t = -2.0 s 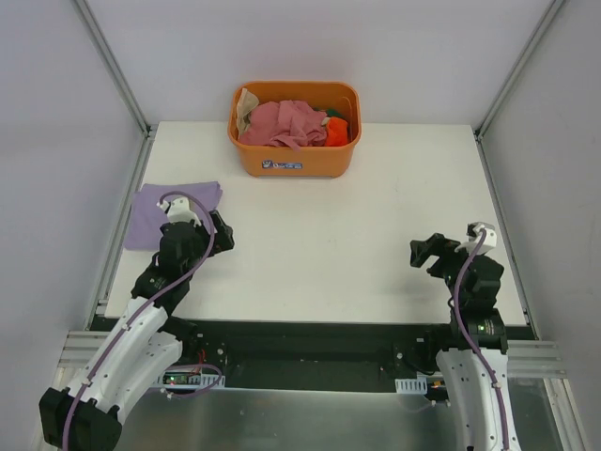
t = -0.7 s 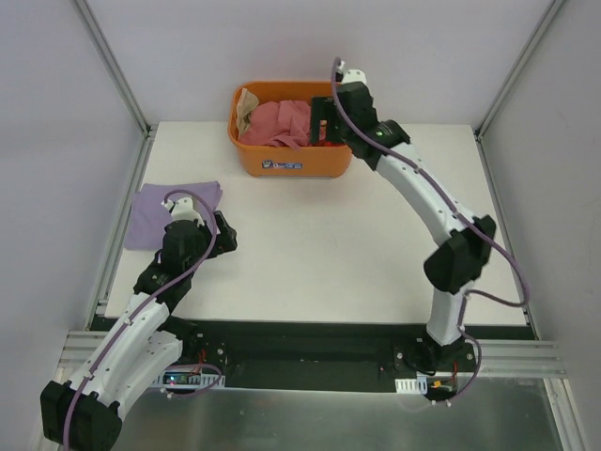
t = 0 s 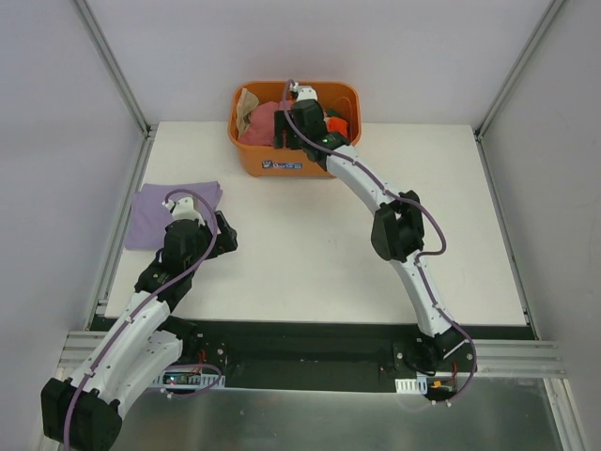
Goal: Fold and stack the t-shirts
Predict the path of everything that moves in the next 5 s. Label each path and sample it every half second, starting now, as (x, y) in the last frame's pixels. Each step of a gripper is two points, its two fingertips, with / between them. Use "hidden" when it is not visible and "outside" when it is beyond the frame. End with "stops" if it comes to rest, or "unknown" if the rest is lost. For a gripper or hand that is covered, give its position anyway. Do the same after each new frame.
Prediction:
pink t-shirt: (283, 124) (283, 124) (285, 100) (286, 101) (317, 149) (328, 223) (336, 230) (339, 237) (339, 238) (340, 236) (344, 232)
robot's left gripper: (203, 238)/(234, 231) (203, 238)/(233, 231) (203, 238)/(233, 230) (203, 238)/(233, 230) (204, 240)/(235, 232) (223, 246)/(252, 240) (242, 238)/(270, 232) (274, 198)/(296, 194) (290, 192)/(311, 193) (298, 191)/(298, 191) (244, 138)/(245, 138)
robot's right gripper: (278, 137)/(302, 135) (287, 127)/(288, 127) (292, 53)/(293, 53) (289, 35)/(290, 35) (336, 30)/(338, 29) (392, 181)/(393, 181) (453, 248)/(454, 249) (443, 251)/(444, 251) (443, 251)/(444, 251) (442, 250)/(443, 250) (474, 195)/(476, 195)

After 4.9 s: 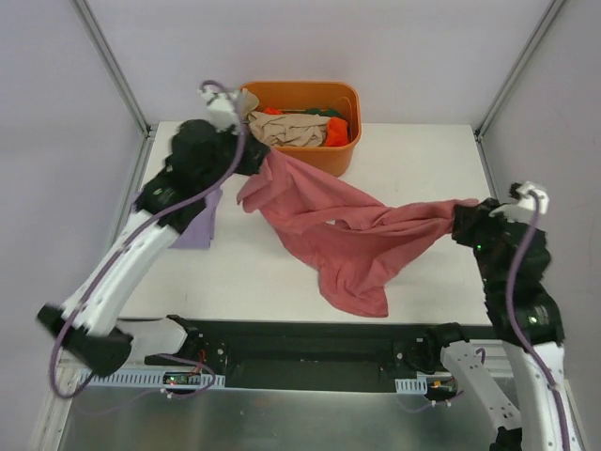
pink t-shirt: (346, 230) (338, 239) (356, 185) (335, 220) (330, 247) (332, 249) (331, 254) (343, 256) (347, 252) (344, 246) (350, 241)
robot's left gripper: (268, 146)/(269, 146) (192, 125)/(192, 125) (249, 90)/(249, 90) (223, 190)/(223, 190) (243, 239)/(275, 236) (271, 214)/(300, 213) (288, 249)/(317, 250) (330, 272)/(356, 275) (293, 260)/(321, 264) (268, 264)/(296, 262) (248, 273)/(278, 271)
robot's right gripper: (459, 205)/(460, 205) (546, 196)/(547, 196) (472, 130)/(474, 130) (483, 189)/(485, 190) (440, 221)/(474, 225) (394, 242)/(425, 251) (359, 261)/(389, 265) (342, 205)/(367, 205) (354, 247)/(384, 246) (354, 271)/(383, 275) (366, 214)/(395, 219)

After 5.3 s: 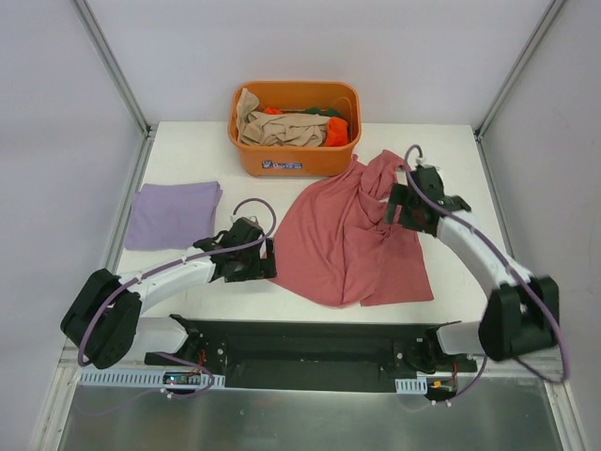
pink t-shirt: (353, 239) (353, 239) (353, 239) (353, 239) (353, 239) (351, 239) (351, 220) (352, 189) (344, 221) (348, 248) (339, 264)
robot's left gripper: (246, 277)/(275, 274) (254, 265)/(271, 262) (255, 271)/(267, 270) (266, 269)/(266, 269) (265, 268)/(266, 268) (264, 268)/(265, 268) (260, 234)/(261, 234) (218, 137)/(219, 137) (132, 128)/(133, 128) (185, 85)/(186, 85) (232, 184)/(232, 184)
robot's right gripper: (391, 219)/(423, 227) (407, 258)/(438, 271) (409, 260)/(441, 274) (410, 265)/(442, 279) (411, 282)/(439, 299) (414, 288)/(425, 294) (428, 253)/(429, 253) (511, 155)/(512, 155) outside (529, 106)/(530, 106) (425, 184)/(425, 184)

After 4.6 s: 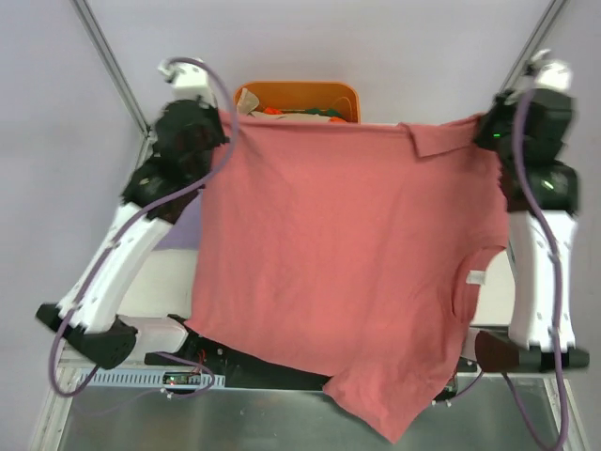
pink t-shirt: (349, 252) (336, 266) (327, 278) (327, 284) (327, 289) (327, 289) (328, 286) (339, 263) (344, 246) stops
robot's left gripper: (210, 112)/(210, 111) (233, 190)/(234, 190) (234, 187)/(234, 187) (231, 196)/(231, 196) (224, 218)/(226, 218) (224, 212)/(256, 205) (241, 220)/(270, 214) (239, 218)/(266, 206) (240, 207)/(266, 194) (234, 214)/(263, 202) (220, 298)/(248, 285)
robot's right gripper: (484, 120)/(485, 120) (418, 191)/(418, 191) (418, 198)/(418, 198) (426, 240)/(427, 240) (411, 282)/(422, 290) (397, 258)/(425, 273) (394, 236)/(421, 248) (400, 206)/(424, 219) (399, 183)/(423, 194) (417, 197)/(444, 211) (423, 243)/(447, 265)

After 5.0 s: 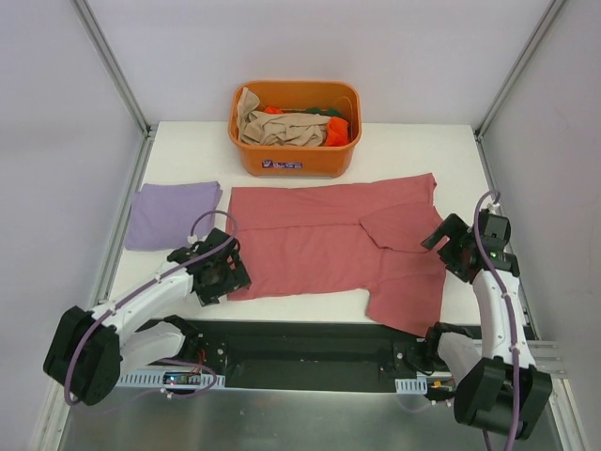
pink t-shirt: (345, 245) (345, 245) (344, 244) (342, 243) (342, 243) (342, 243) (341, 242) (336, 231) (332, 222) stops
robot's left gripper: (220, 299)/(247, 286) (230, 298)/(234, 295) (230, 288)/(230, 288) (219, 273)/(220, 273) (219, 273)/(220, 273) (220, 273)/(220, 273) (221, 272)/(221, 272) (225, 254)/(225, 254) (227, 235)/(227, 235) (228, 224)/(228, 224) (213, 228)/(239, 212)
robot's right gripper: (424, 243)/(447, 265) (423, 261)/(449, 283) (386, 294)/(417, 305) (376, 322)/(400, 321) (370, 330)/(386, 328) (376, 327)/(381, 326) (381, 312)/(381, 312) (393, 266)/(393, 266) (397, 230)/(397, 230) (393, 213)/(393, 213) (382, 205)/(410, 199)

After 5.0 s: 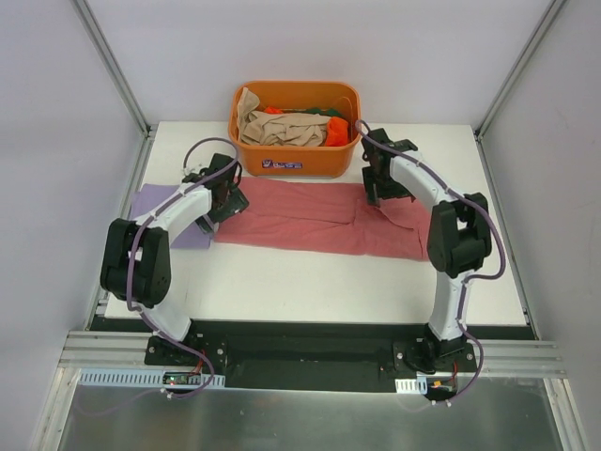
pink t-shirt: (331, 218) (331, 218) (329, 213) (334, 213) (347, 216) (360, 219) (360, 219) (360, 219) (361, 219) (351, 226) (342, 237)
robot's left gripper: (212, 227)/(239, 210) (240, 225)/(269, 212) (239, 238)/(267, 228) (237, 239)/(266, 230) (251, 260)/(281, 253) (286, 274)/(318, 275) (248, 251)/(279, 243) (256, 253)/(273, 248) (264, 251)/(268, 250) (259, 256)/(259, 256) (239, 266)/(240, 265)
robot's right gripper: (383, 205)/(412, 200) (366, 224)/(395, 229) (363, 203)/(391, 206) (381, 169)/(409, 173) (381, 209)/(408, 219) (400, 174)/(423, 188) (373, 217)/(402, 221) (295, 304)/(314, 278) (299, 309)/(310, 290) (302, 301)/(302, 301) (280, 324)/(281, 324)

